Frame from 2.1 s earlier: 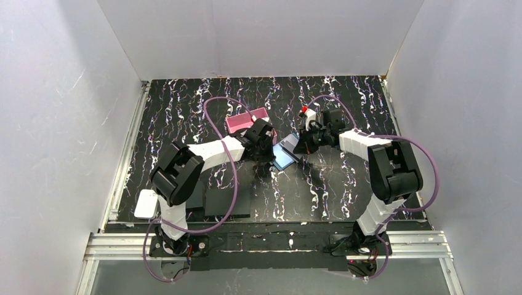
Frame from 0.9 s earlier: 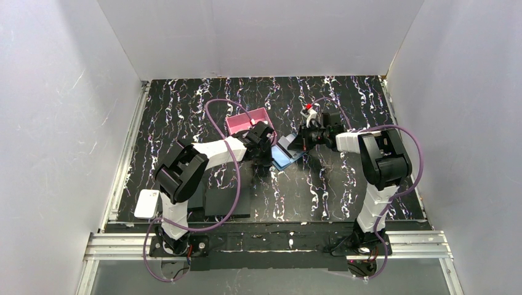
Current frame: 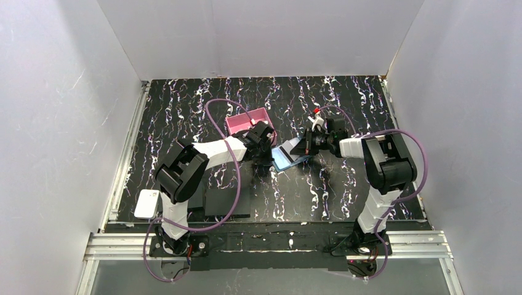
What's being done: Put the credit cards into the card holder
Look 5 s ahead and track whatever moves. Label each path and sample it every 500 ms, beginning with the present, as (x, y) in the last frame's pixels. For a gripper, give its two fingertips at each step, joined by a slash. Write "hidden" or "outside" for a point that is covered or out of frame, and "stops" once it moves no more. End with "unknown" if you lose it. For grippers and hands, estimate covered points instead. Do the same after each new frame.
grey card with black stripe: (292, 149) (297, 154) (301, 161) (297, 157) (293, 152) stops
robot's right gripper: (291, 152)/(291, 152) (294, 154)/(294, 154) (298, 158)/(298, 158) (300, 162)/(300, 162) (295, 156)/(295, 156) (291, 152)/(291, 152) (289, 152)/(289, 152) (290, 147)/(295, 147) (287, 150)/(292, 148) (283, 157)/(287, 157) (286, 154)/(293, 153)

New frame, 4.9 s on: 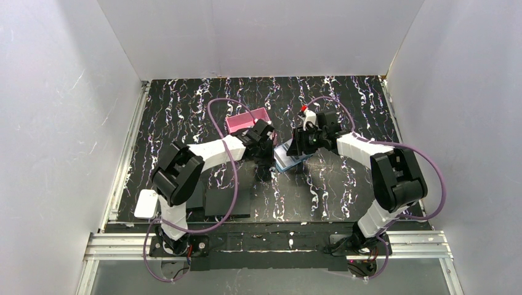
robot's left gripper: (273, 164)/(275, 164) (277, 160)/(279, 159) (275, 163)/(280, 161) (274, 164)/(281, 162) (275, 164)/(282, 162) (277, 160)/(284, 159) (280, 156)/(286, 155) (284, 153)/(288, 152) stops

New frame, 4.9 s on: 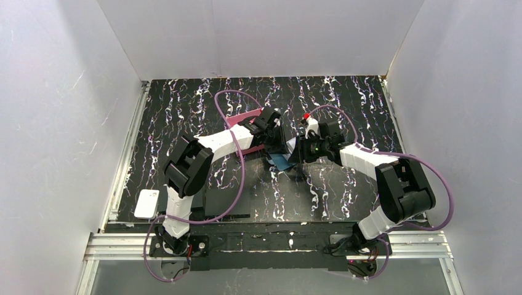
robot's left gripper: (284, 152)/(288, 151) (279, 153)/(288, 151) (279, 146)/(289, 145) (285, 145)/(294, 143) (295, 140)/(305, 138) (302, 140)/(311, 137) (295, 119)/(308, 113) (254, 116)/(269, 111) (255, 122)/(266, 117) (247, 133)/(257, 128) (234, 137)/(250, 131)
robot's right gripper: (289, 160)/(294, 159) (293, 158)/(296, 157) (294, 156)/(297, 156) (294, 156)/(296, 156) (304, 152)/(315, 151) (307, 150)/(319, 148) (306, 144)/(320, 143) (301, 135)/(318, 136) stops

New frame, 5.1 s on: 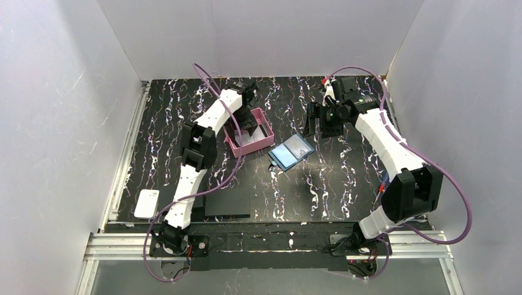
robot's left gripper: (234, 141)/(249, 135) (234, 142)/(242, 139) (231, 141)/(242, 139) (249, 135)/(255, 132) (249, 135)/(257, 131) (245, 135)/(253, 132) (243, 136)/(251, 132) (243, 137)/(251, 133) (251, 130)/(255, 127) (256, 129)/(260, 126) (260, 126)/(261, 125)

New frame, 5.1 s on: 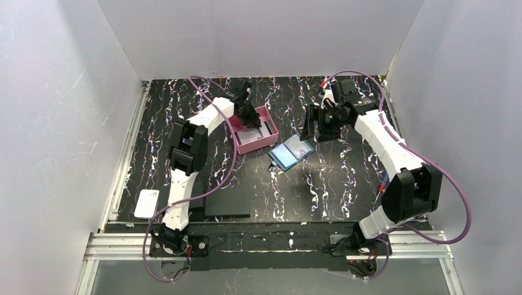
white card with black stripe: (262, 130) (260, 129) (258, 128) (255, 124) (251, 112) (253, 112) (253, 111) (252, 111) (252, 110) (253, 115) (252, 120)
robot's left gripper: (259, 127)/(261, 126) (258, 122)/(259, 122) (250, 116)/(251, 115) (247, 125)/(248, 124) (245, 106)/(246, 105) (246, 108)/(247, 107) (246, 107)/(247, 106) (246, 108)/(246, 107) (246, 107)/(247, 106) (246, 109)/(247, 108) (246, 114)/(246, 113)
robot's right gripper: (301, 139)/(317, 140) (301, 138)/(317, 140) (298, 134)/(314, 136) (272, 123)/(284, 127) (261, 109)/(266, 114) (259, 115)/(262, 118) (259, 116)/(262, 120) (258, 115)/(262, 120) (258, 116)/(262, 121) (259, 115)/(260, 118) (258, 119)/(258, 119)

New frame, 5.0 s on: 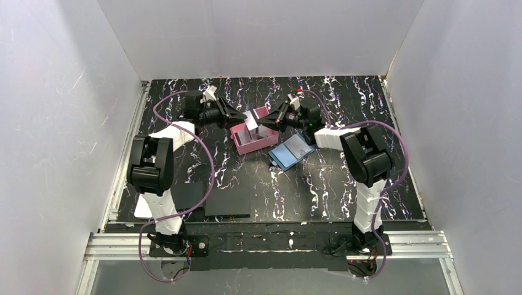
white card with black stripe: (252, 120) (264, 124) (295, 145) (303, 146) (301, 139) (299, 138) (293, 147) (287, 155) (283, 161) stops
robot's left gripper: (245, 120)/(247, 116) (241, 124)/(246, 118) (269, 145)/(276, 142) (278, 150)/(285, 142) (288, 141)/(290, 136) (298, 139)/(299, 136) (291, 147)/(292, 147) (285, 158)/(285, 158) stops
robot's right gripper: (258, 121)/(258, 121) (273, 122)/(273, 122) (309, 143)/(309, 143) (308, 158)/(308, 158) (308, 139)/(308, 139) (309, 138)/(309, 138) (309, 125)/(315, 130) (303, 136)/(311, 140) (299, 145)/(305, 145) (302, 150)/(306, 150) (301, 149)/(304, 149)

